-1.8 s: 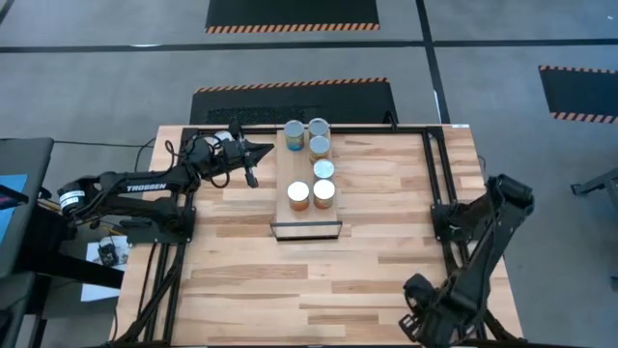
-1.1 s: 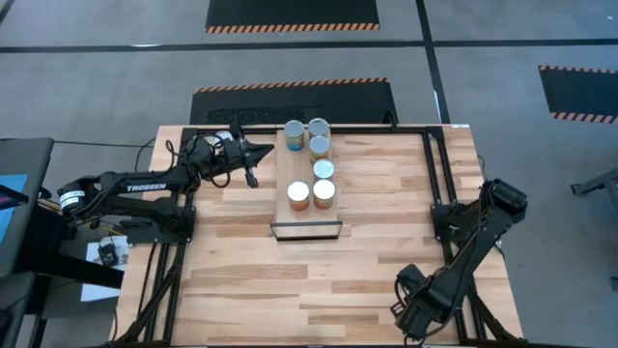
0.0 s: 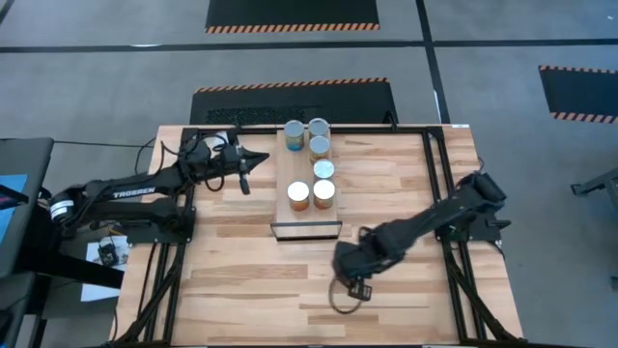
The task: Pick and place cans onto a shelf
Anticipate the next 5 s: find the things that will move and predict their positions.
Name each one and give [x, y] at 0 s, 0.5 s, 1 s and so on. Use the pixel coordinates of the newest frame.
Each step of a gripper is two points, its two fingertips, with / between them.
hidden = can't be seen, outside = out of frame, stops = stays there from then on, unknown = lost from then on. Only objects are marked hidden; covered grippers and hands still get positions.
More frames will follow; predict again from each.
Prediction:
robot's left gripper: [270, 154]/[270, 154] [255, 156]/[255, 156] [256, 159]/[256, 159] [258, 168]/[258, 168] [258, 170]/[258, 170] [258, 170]/[258, 170] [258, 172]/[258, 172] [260, 180]/[260, 180] [258, 210]/[258, 210] [271, 245]/[271, 248] [297, 265]/[295, 271]
robot's right gripper: [358, 273]/[358, 273] [319, 264]/[319, 264] [308, 267]/[308, 267] [298, 272]/[298, 272] [301, 271]/[301, 271] [302, 274]/[299, 271] [312, 265]/[311, 262] [329, 245]/[329, 245] [352, 234]/[352, 233] stops

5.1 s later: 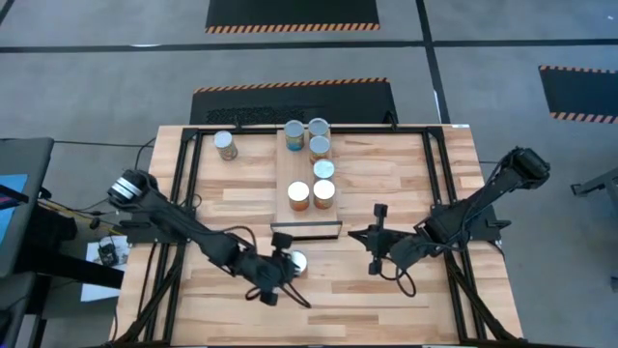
orange-labelled can: [295, 264] [295, 264] [296, 263] [297, 263] [299, 262] [289, 248] [279, 164] [288, 155] [295, 156] stops
robot's left gripper: [299, 268]/[298, 274] [298, 265]/[297, 271] [299, 266]/[298, 272] [298, 267]/[297, 272] [299, 269]/[299, 271] [284, 255]/[284, 255] [274, 169]/[274, 169] [289, 157]/[289, 157] [296, 156]/[296, 156] [296, 155]/[296, 155] [296, 151]/[297, 155]

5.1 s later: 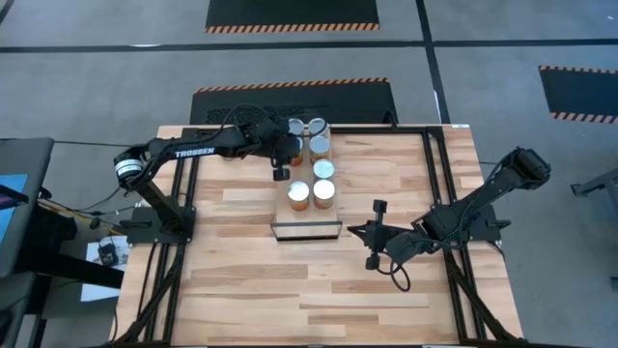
pale-labelled can: [226, 145] [226, 145] [226, 145] [226, 145] [226, 145] hidden hidden hidden hidden [241, 153] [258, 169]
robot's left gripper: [298, 151]/[298, 155] [297, 146]/[297, 149] [294, 147]/[294, 147] [297, 148]/[297, 148] [297, 148]/[297, 148] [267, 148]/[267, 148] [232, 145]/[232, 146] [228, 143]/[231, 150] [227, 141]/[227, 142] [230, 147]/[230, 147] [246, 170]/[246, 170]

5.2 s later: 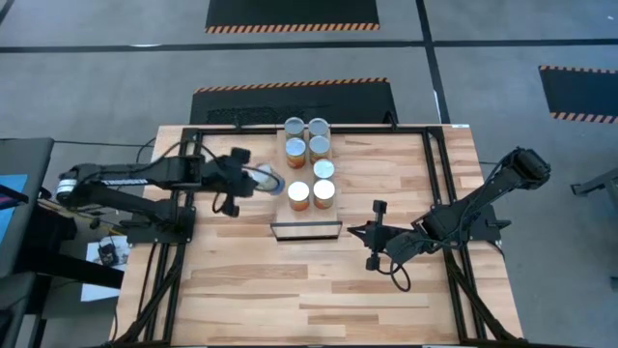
pale-labelled can: [268, 180] [279, 177] [290, 174] [295, 172] stops
robot's left gripper: [257, 182]/[257, 182] [275, 178]/[275, 178] [288, 177]/[288, 177] [292, 177]/[292, 177] [292, 172]/[292, 176] [292, 173]/[292, 174] [293, 164]/[293, 164] stops

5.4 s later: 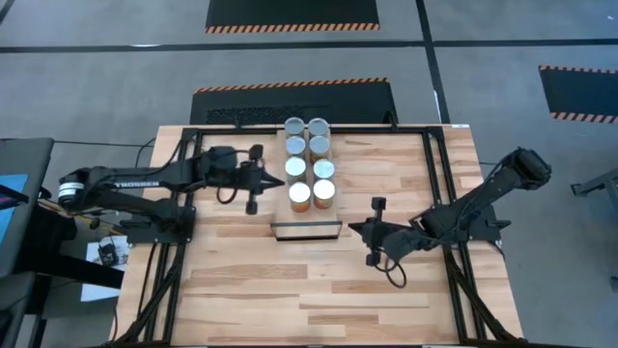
robot's left gripper: [285, 183]/[285, 183] [267, 190]/[267, 190] [253, 185]/[253, 185] [245, 186]/[245, 186] [239, 183]/[239, 183] [239, 181]/[239, 181] stops
robot's right gripper: [349, 227]/[349, 226] [339, 195]/[339, 194] [355, 174]/[355, 173] [379, 175]/[380, 174] [393, 176]/[393, 176] stops

